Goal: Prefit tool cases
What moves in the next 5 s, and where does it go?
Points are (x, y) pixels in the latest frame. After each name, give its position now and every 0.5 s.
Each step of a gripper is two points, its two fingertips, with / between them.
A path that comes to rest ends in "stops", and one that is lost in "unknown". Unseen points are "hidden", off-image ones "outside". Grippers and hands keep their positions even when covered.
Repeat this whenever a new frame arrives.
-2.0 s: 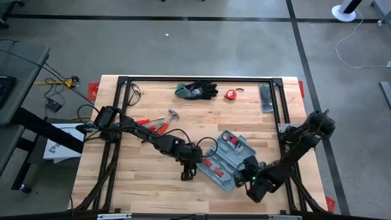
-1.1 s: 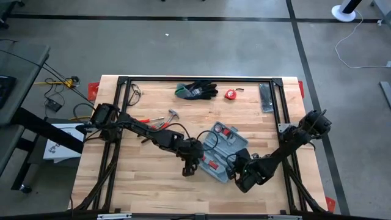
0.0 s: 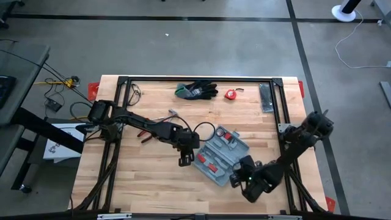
robot's left gripper: (192, 152)/(192, 152) (189, 158)/(189, 158) (193, 163)/(193, 163) (197, 168)/(197, 168) (193, 156)/(193, 156) (199, 162)/(199, 162) (198, 161)/(198, 161) (201, 166)/(201, 166) (204, 159)/(204, 159) (203, 157)/(203, 157) (201, 166)/(201, 166)
robot's right gripper: (236, 171)/(236, 171) (242, 179)/(242, 179) (236, 172)/(236, 172) (239, 162)/(239, 162) (236, 158)/(236, 158) (233, 158)/(233, 158) (225, 160)/(225, 160) (223, 160)/(223, 160) (213, 163)/(213, 163) (209, 161)/(209, 161) (214, 163)/(214, 163)

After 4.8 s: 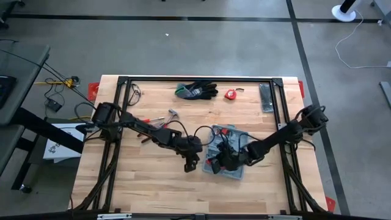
robot's left gripper: (199, 160)/(199, 160) (206, 168)/(206, 168) (211, 166)/(211, 166) (215, 163)/(215, 163) (215, 162)/(215, 162) (215, 160)/(215, 160) (215, 159)/(215, 159) (215, 161)/(215, 161) (215, 163)/(215, 163) (216, 162)/(216, 162) (215, 166)/(215, 166)
robot's right gripper: (209, 160)/(209, 160) (218, 165)/(218, 165) (221, 165)/(221, 165) (222, 165)/(222, 165) (225, 169)/(225, 169) stops

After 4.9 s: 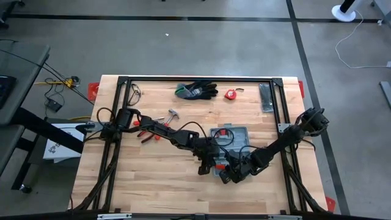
grey plastic tool case: (230, 152) (230, 151) (230, 150) (230, 150) (230, 151) (230, 151) (231, 153) (231, 153) (231, 153) (233, 155) (238, 159)
robot's left gripper: (215, 166)/(215, 166) (217, 165)/(217, 165) (217, 165)/(217, 165) (216, 167)/(216, 167) (215, 169)/(215, 169) (215, 169)/(215, 169) (215, 170)/(215, 170) (213, 163)/(213, 163) (212, 174)/(212, 174) (216, 166)/(216, 166) (218, 159)/(218, 159)

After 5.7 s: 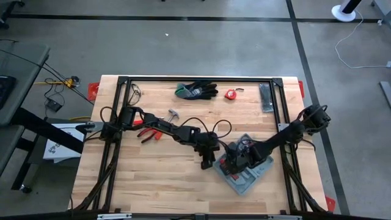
grey plastic tool case: (244, 164) (244, 166) (243, 168) (242, 168) (241, 168) (242, 168) (244, 167) (245, 165) (245, 164) (246, 164) (236, 158)
robot's left gripper: (215, 160)/(215, 160) (217, 166)/(217, 166) (217, 166)/(217, 166) (217, 166)/(217, 166) (217, 166)/(217, 166) (220, 163)/(220, 163) (224, 164)/(224, 164) (223, 169)/(223, 169) (227, 161)/(227, 161) (228, 163)/(228, 163) (218, 168)/(218, 168)
robot's right gripper: (226, 161)/(226, 161) (225, 159)/(225, 159) (225, 165)/(225, 165) (223, 170)/(223, 170) (225, 167)/(225, 167) (228, 173)/(228, 173) (226, 178)/(226, 178) (229, 175)/(229, 175) stops

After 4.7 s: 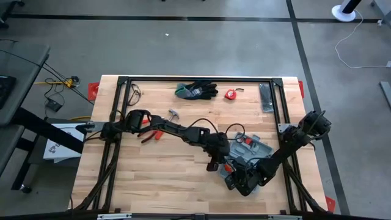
grey plastic tool case: (246, 164) (230, 153) (219, 153) (208, 153) stops
robot's left gripper: (225, 163)/(225, 163) (215, 170)/(215, 170) (213, 171)/(213, 171) (213, 173)/(213, 173) (212, 170)/(212, 170) (213, 167)/(213, 167) (214, 168)/(214, 168) stops
robot's right gripper: (229, 176)/(229, 176) (226, 174)/(226, 174) (225, 170)/(225, 170) (222, 166)/(222, 166) (221, 164)/(221, 164) (221, 164)/(221, 164) (221, 164)/(221, 164) (220, 163)/(220, 163) (223, 163)/(223, 163) stops

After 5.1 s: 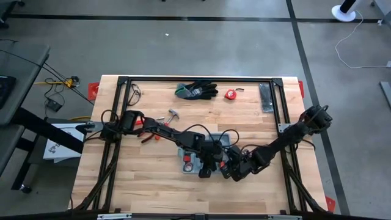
robot's left gripper: (216, 169)/(216, 169) (220, 168)/(220, 168) (222, 162)/(222, 162) (217, 164)/(217, 164) (216, 165)/(216, 165) (216, 165)/(216, 165) (214, 167)/(214, 167) (213, 165)/(213, 165) (211, 158)/(211, 158) (206, 175)/(206, 175) (198, 178)/(198, 178)
robot's right gripper: (226, 164)/(226, 164) (223, 165)/(223, 165) (223, 165)/(223, 165) (222, 165)/(222, 165) (223, 166)/(223, 166) (222, 161)/(222, 161) (220, 160)/(220, 160) (223, 155)/(223, 155) (225, 137)/(225, 137) (222, 124)/(222, 124) (222, 132)/(222, 132)

